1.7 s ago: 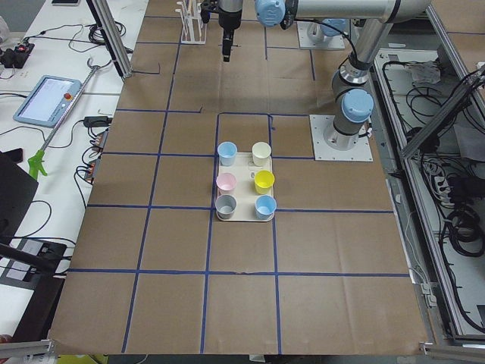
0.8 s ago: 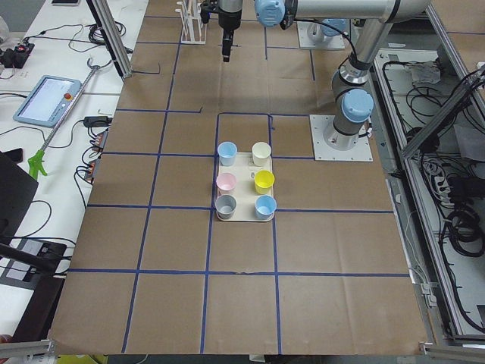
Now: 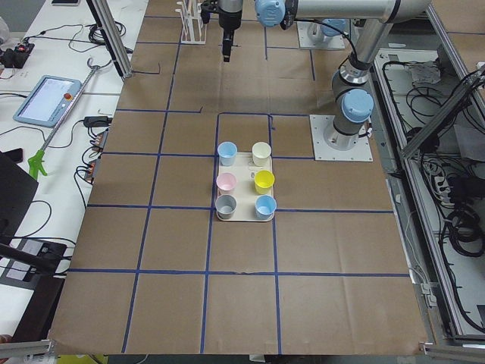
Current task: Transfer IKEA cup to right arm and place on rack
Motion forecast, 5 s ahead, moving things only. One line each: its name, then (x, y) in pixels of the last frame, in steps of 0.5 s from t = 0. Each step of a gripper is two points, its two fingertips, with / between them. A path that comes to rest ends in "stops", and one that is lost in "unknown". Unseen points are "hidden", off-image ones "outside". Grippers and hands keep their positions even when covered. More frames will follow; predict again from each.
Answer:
light blue cup: (227, 153) (227, 153) (227, 153) (227, 153) (227, 153) (227, 153) (227, 153) (227, 154) (227, 153) (223, 149) (209, 132)
robot's left gripper: (227, 63)/(229, 48) (230, 74)/(232, 58) (238, 106)/(239, 89) (235, 125)/(237, 107) (226, 141)/(227, 124) (227, 149)/(228, 132) (230, 151)/(231, 134) (230, 152)/(231, 137) (230, 148)/(230, 144) (227, 143)/(227, 143) (209, 124)/(209, 124)

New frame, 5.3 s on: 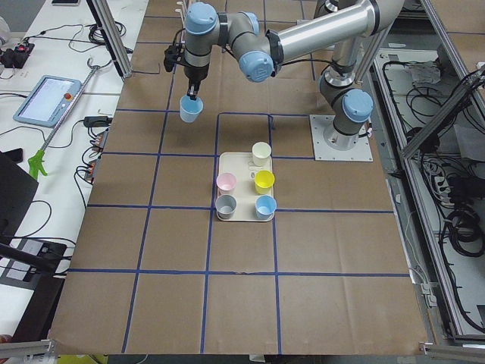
light blue cup: (191, 108) (184, 76) (177, 44) (184, 31) (195, 26) (207, 20) stops
robot's left gripper: (194, 100)/(194, 100) (177, 67)/(177, 66) (181, 36)/(181, 36) (203, 28)/(203, 28) (214, 24)/(215, 24) (217, 21)/(218, 21) stops
robot's right gripper: outside outside outside outside/(230, 1) outside outside/(232, 3) outside/(233, 12) (220, 1)/(231, 16) (213, 5)/(225, 20) (209, 8)/(221, 23) (205, 10)/(217, 24)

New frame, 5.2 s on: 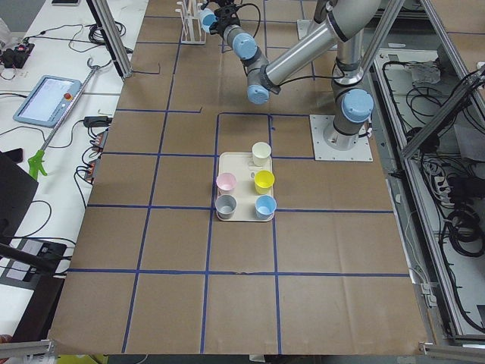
robot's left gripper: (218, 20)/(218, 20) (218, 20)/(218, 20) (218, 20)/(218, 20) (218, 20)/(218, 20) (217, 19)/(218, 18) (213, 19)/(220, 17) (209, 26)/(223, 19) (206, 33)/(221, 24) (190, 46)/(203, 34) (197, 67)/(204, 52) (220, 68)/(224, 53)
robot's right gripper: (203, 10)/(216, 25) (200, 13)/(213, 28) (199, 14)/(212, 28) (200, 17)/(210, 28) (200, 17)/(210, 28) (200, 17)/(210, 27) (200, 17)/(209, 27) (194, 9)/(202, 19) outside/(191, 2) outside outside

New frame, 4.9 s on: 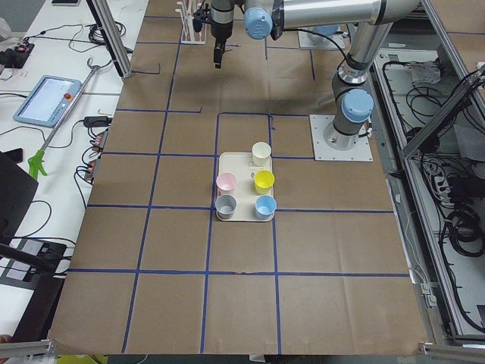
light blue cup: hidden hidden hidden (176, 5) (177, 10) (178, 15) stops
cream cup: (261, 153) (261, 153) (261, 153) (261, 153) (261, 153) (261, 153) (261, 153) (261, 154) (254, 147) (243, 136) (225, 117)
robot's left gripper: (217, 69)/(221, 54) (233, 66)/(236, 50) (248, 88)/(249, 71) (261, 124)/(260, 106) (262, 137)/(262, 119) (260, 147)/(259, 130) (260, 153)/(259, 136) (262, 153)/(261, 140) (261, 148)/(261, 147) (251, 139)/(251, 138) (224, 112)/(224, 112)
robot's right gripper: outside outside (169, 1)/outside (169, 3)/outside (171, 7)/outside (173, 10)/(174, 1) (172, 6)/outside outside outside (185, 2)/(193, 12) (193, 3)/(204, 17)

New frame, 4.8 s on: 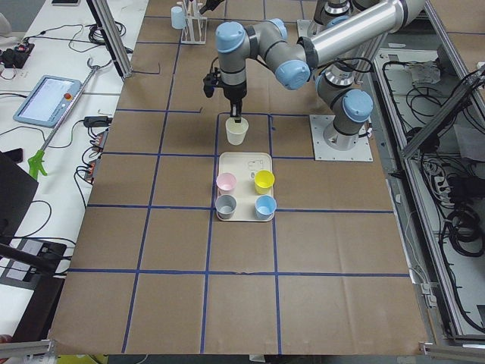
cream cup: (236, 130) (210, 99) (183, 67) (176, 44) (192, 32) (201, 24) (205, 20) stops
robot's left gripper: (239, 123)/(239, 123) (205, 98)/(205, 97) (177, 60)/(177, 59) (184, 33)/(185, 33) (203, 31)/(203, 30) (213, 24)/(213, 24) (215, 21)/(215, 21) stops
robot's right gripper: (190, 1)/(200, 13) (195, 6)/(207, 20) (196, 8)/(208, 22) (198, 9)/(209, 23) (198, 8)/(210, 23) (200, 9)/(211, 24) (199, 4)/(210, 21) (198, 5)/(209, 21) (199, 9)/(211, 25) (199, 11)/(211, 27) (197, 13)/(209, 29)

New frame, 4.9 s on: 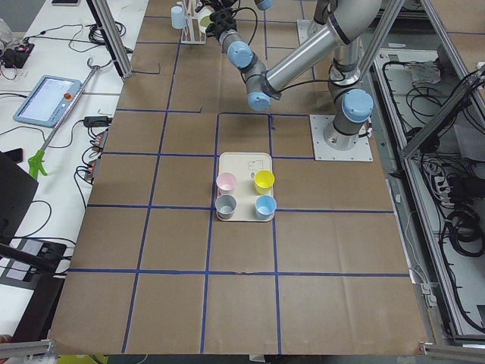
cream cup: (205, 19) (205, 19) (205, 20) (205, 21) (205, 21) (205, 20) (205, 20) (200, 12) (194, 2) hidden hidden
robot's left gripper: (215, 20)/(216, 20) (215, 20)/(216, 20) (215, 20)/(216, 20) (213, 20)/(215, 20) (206, 24)/(216, 19) (203, 25)/(217, 17) (201, 26)/(219, 16) (198, 32)/(216, 20) (183, 42)/(200, 28) (169, 65)/(179, 48) (179, 74)/(184, 57)
robot's right gripper: (197, 13)/(209, 29) (197, 14)/(208, 29) (197, 17)/(206, 29) (197, 17)/(206, 29) (197, 17)/(206, 29) (197, 16)/(206, 29) (197, 16)/(206, 28) (193, 11)/(201, 23) outside/(193, 5) outside outside

